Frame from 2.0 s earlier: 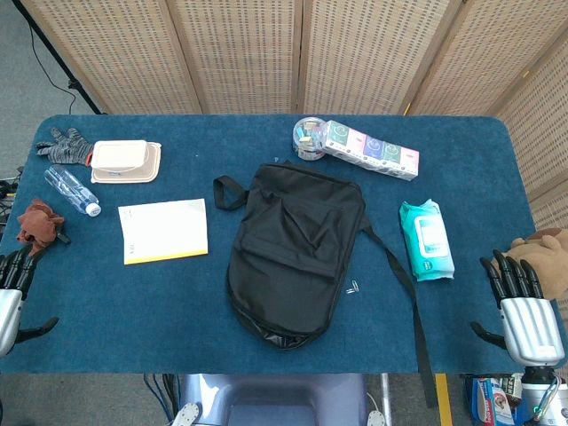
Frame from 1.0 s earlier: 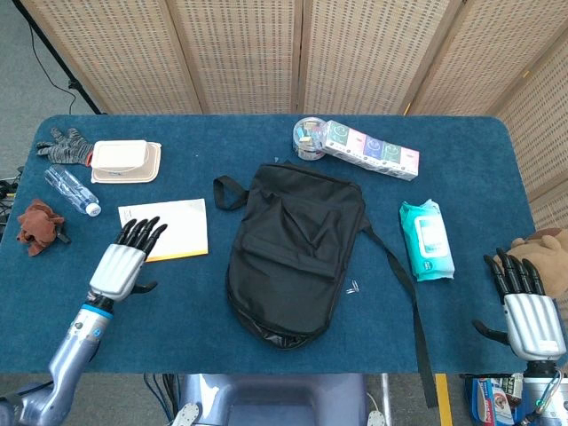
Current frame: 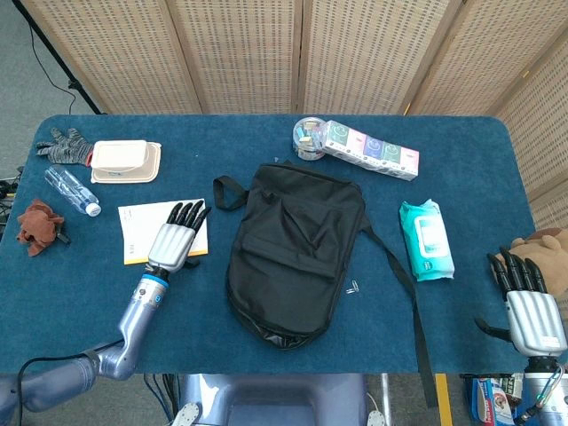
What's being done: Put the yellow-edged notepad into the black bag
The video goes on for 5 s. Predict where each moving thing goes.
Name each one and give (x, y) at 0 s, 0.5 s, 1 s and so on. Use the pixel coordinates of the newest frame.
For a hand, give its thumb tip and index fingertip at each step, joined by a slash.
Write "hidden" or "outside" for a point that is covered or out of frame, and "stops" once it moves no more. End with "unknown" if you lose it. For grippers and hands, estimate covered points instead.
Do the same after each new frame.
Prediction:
yellow-edged white notepad: (163, 232) (160, 229) (150, 224) (137, 218) (134, 216) (131, 213) (129, 215) (131, 203) (136, 193) (137, 200) (144, 206)
left robot hand: (199, 262)/(210, 208) (200, 251)/(209, 207) (192, 242)/(201, 203) (174, 237)/(181, 196) (160, 232)/(165, 191) (156, 227)/(161, 196) (153, 219)/(155, 206) (153, 203)/(155, 188) (154, 204)/(162, 193) (150, 220)/(160, 209) (158, 226)/(167, 214)
right robot hand: (475, 319)/(488, 255) (475, 319)/(488, 255) (475, 319)/(488, 255) (474, 319)/(488, 255) (473, 319)/(486, 255) (471, 320)/(483, 255) (467, 320)/(477, 256) (445, 323)/(447, 256) (396, 330)/(382, 263) (334, 344)/(310, 286) (314, 339)/(290, 286)

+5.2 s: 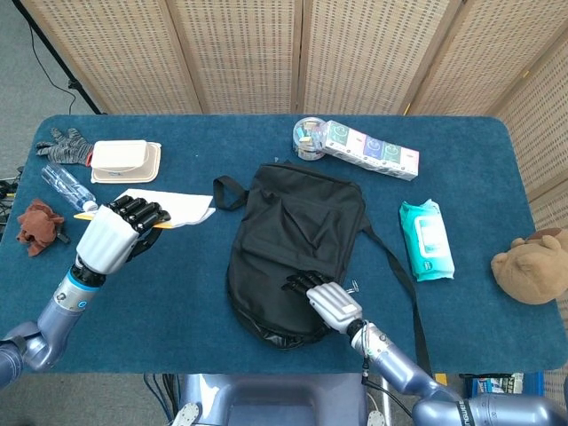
yellow-edged white notepad: (146, 209) (148, 209) (147, 209) (146, 210) (165, 232) (199, 270) (236, 303) (267, 321) (286, 323) (286, 314) (283, 294)
left robot hand: (161, 228)/(169, 217) (163, 226)/(171, 216) (161, 226)/(169, 216) (158, 228)/(167, 217) (169, 255)/(180, 243) (192, 297)/(206, 288) (221, 324)/(240, 327) (251, 341)/(272, 350) (279, 347)/(296, 358) (283, 339)/(297, 350) (284, 317)/(297, 327)
right robot hand: (306, 337)/(282, 287) (297, 335)/(272, 292) (292, 325)/(280, 302) (295, 316)/(286, 299) (306, 289)/(296, 273) (322, 261)/(312, 246) (316, 255)/(307, 238) (309, 255)/(299, 236) (307, 260)/(296, 241) (312, 261)/(301, 241) (308, 268)/(298, 250)

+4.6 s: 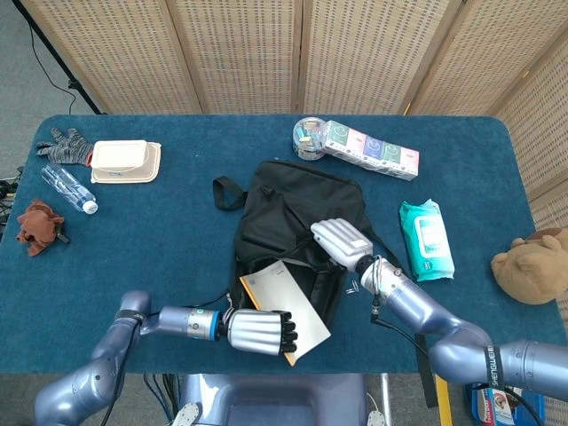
yellow-edged white notepad: (285, 311) (283, 289) (283, 274) hidden (281, 256) (280, 259) (279, 261) (279, 261) (279, 261) hidden hidden
left robot hand: (282, 337)/(296, 348) (285, 312)/(297, 321) (289, 298)/(304, 305) (282, 284)/(298, 290) (279, 278)/(296, 283) (281, 290)/(298, 292) (261, 297)/(283, 292) (226, 277)/(252, 261) (175, 234)/(187, 195) (122, 220)/(112, 162) (101, 223)/(81, 159)
right robot hand: (313, 261)/(303, 241) (306, 270)/(296, 253) (296, 276)/(287, 262) (291, 286)/(281, 273) (291, 285)/(281, 272) (299, 274)/(289, 258) (307, 266)/(292, 237) (322, 265)/(302, 218) (346, 276)/(328, 220) (354, 306)/(332, 248) (383, 305)/(360, 248)

